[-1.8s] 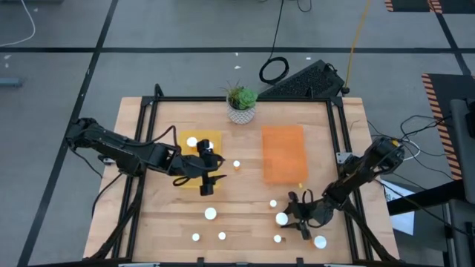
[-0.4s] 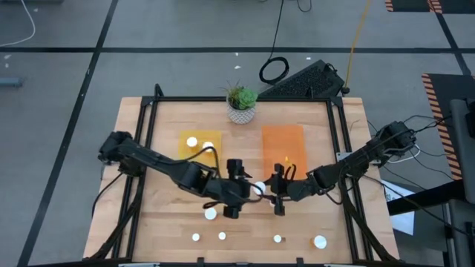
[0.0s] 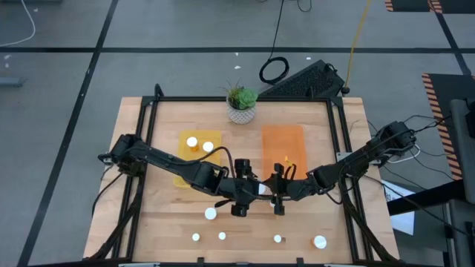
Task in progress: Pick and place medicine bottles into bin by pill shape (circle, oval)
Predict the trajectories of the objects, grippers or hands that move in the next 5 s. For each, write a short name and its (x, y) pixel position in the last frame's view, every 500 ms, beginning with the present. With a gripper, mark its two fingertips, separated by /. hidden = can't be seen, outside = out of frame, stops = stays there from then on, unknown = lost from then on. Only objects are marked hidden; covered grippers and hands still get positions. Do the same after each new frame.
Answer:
robot's left gripper: (257, 177)/(256, 197) (261, 177)/(259, 197) (261, 181)/(259, 196) (261, 182)/(259, 194) (260, 182)/(259, 194) (242, 170)/(243, 182) (215, 155)/(218, 166) (195, 150)/(200, 159) (192, 154)/(197, 163) stops
robot's right gripper: (258, 194)/(258, 185) (257, 194)/(258, 184) (257, 194)/(258, 184) (257, 194)/(258, 184) (258, 198)/(259, 180) (270, 200)/(270, 181) (272, 203)/(271, 183) (270, 202)/(269, 182) (269, 198)/(268, 178) stops

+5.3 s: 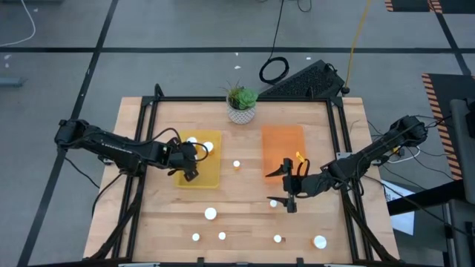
robot's left gripper: (190, 152)/(197, 163) (188, 151)/(195, 162) (192, 151)/(198, 163) (197, 158)/(201, 172) (201, 177)/(202, 192) (205, 198)/(203, 215) (211, 213)/(207, 230) (213, 204)/(210, 224) (212, 203)/(210, 222) stops
robot's right gripper: (267, 196)/(266, 176) (266, 196)/(266, 177) (254, 205)/(253, 186) (242, 214)/(241, 194) (245, 216)/(242, 197) (249, 213)/(246, 194) (258, 218)/(254, 198) stops

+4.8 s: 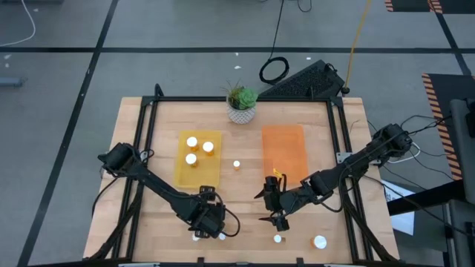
robot's left gripper: (213, 201)/(211, 219) (213, 205)/(212, 218) (213, 201)/(212, 214) (214, 195)/(213, 207) (220, 212)/(213, 228) (223, 214)/(215, 228) (223, 213)/(217, 224) (223, 211)/(219, 218) (222, 201)/(221, 207) (208, 190)/(208, 196) (202, 186)/(203, 191)
robot's right gripper: (259, 218)/(255, 198) (259, 218)/(255, 198) (259, 218)/(255, 198) (259, 218)/(255, 198) (258, 217)/(255, 197) (258, 216)/(254, 196) (258, 216)/(254, 196) (258, 216)/(255, 196) (258, 216)/(255, 196) (244, 223)/(238, 207) (234, 227)/(226, 213)

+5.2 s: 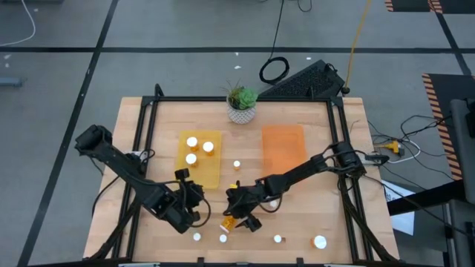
large amber pill bottle with white cap: (229, 223) (228, 223) (227, 222) (233, 208) (237, 186) (241, 174) (245, 164) (243, 166) (243, 167) (243, 167) hidden
robot's left gripper: (203, 186)/(204, 192) (207, 189)/(208, 194) (207, 189)/(208, 194) (211, 189)/(212, 198) (224, 188)/(225, 207) (234, 166)/(238, 188) (234, 154)/(241, 175) (238, 156)/(244, 176) (239, 162)/(242, 174) (239, 163)/(242, 175) (236, 164)/(239, 176)
robot's right gripper: (235, 226)/(227, 213) (234, 223)/(227, 213) (233, 220)/(228, 212) (240, 209)/(236, 200) (241, 188)/(240, 177) (246, 169)/(249, 159) (247, 167)/(250, 156) (247, 169)/(249, 159) (246, 170)/(249, 159) (246, 170)/(249, 158) (248, 174)/(251, 159)

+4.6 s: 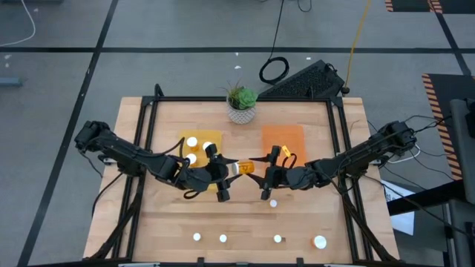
large amber pill bottle with white cap: (243, 168) hidden hidden hidden hidden hidden hidden (207, 167) (207, 167) (207, 167) hidden
robot's left gripper: (239, 163)/(242, 175) (234, 164)/(237, 176) (214, 164)/(216, 175) (207, 155)/(209, 165) (204, 159)/(205, 170) (206, 160)/(206, 172) (205, 156)/(206, 171) (214, 159)/(216, 176) (215, 162)/(216, 179) (219, 162)/(220, 179) (220, 158)/(221, 175)
robot's right gripper: (246, 171)/(249, 157) (249, 176)/(253, 162) (252, 180)/(254, 166) (252, 180)/(254, 166) (252, 181)/(254, 166) (252, 181)/(254, 166) (254, 187)/(255, 173) (274, 214)/(274, 198) (303, 236)/(303, 222) (324, 248)/(325, 234) (328, 253)/(328, 238)

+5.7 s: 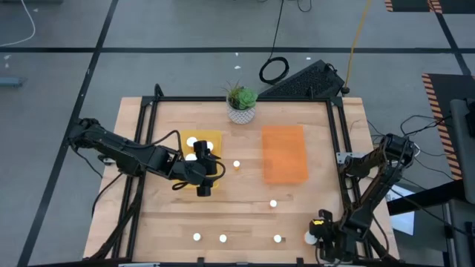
large amber pill bottle with white cap: (310, 237) (303, 231) (303, 231) (303, 231) (301, 231) (301, 231) (288, 214) (275, 197) (264, 182) (262, 173) (262, 173)
robot's left gripper: (221, 158)/(222, 175) (221, 158)/(222, 175) (221, 158)/(222, 175) (221, 158)/(223, 175) (222, 158)/(223, 175) (223, 158)/(224, 175) (227, 158)/(229, 175) (238, 170)/(238, 188) (248, 164)/(248, 187) (256, 159)/(256, 181) (262, 159)/(262, 181)
robot's right gripper: (311, 243)/(311, 235) (307, 237)/(307, 225) (314, 242)/(312, 227) (310, 237)/(306, 224) (302, 236)/(298, 223) (297, 237)/(294, 226) (289, 232)/(287, 222) (272, 211)/(272, 201) (257, 183)/(259, 174) (256, 176)/(258, 166) (256, 176)/(258, 166)

